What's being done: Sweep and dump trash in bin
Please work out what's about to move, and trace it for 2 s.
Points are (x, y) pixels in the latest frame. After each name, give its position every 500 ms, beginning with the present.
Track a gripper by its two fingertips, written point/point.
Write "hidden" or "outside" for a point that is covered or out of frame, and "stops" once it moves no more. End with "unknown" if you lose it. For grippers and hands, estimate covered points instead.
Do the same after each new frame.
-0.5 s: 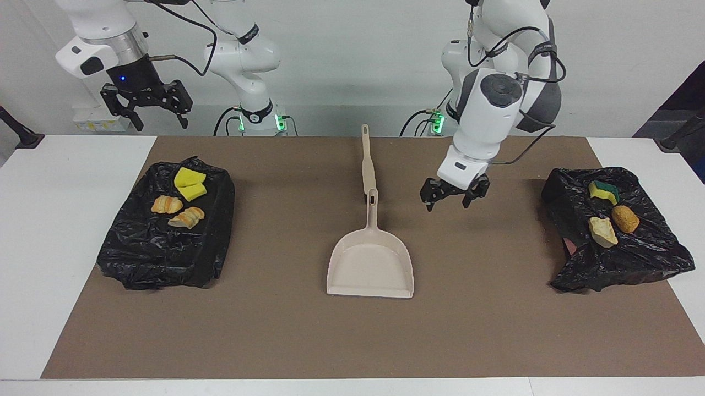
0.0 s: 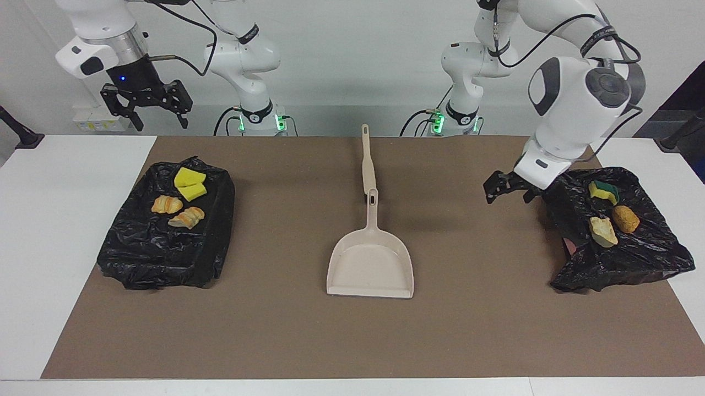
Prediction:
robot's left gripper: (490, 201)/(524, 200) (535, 188)/(570, 189) (537, 176)/(574, 177) (537, 150)/(574, 153) (537, 143)/(575, 145)

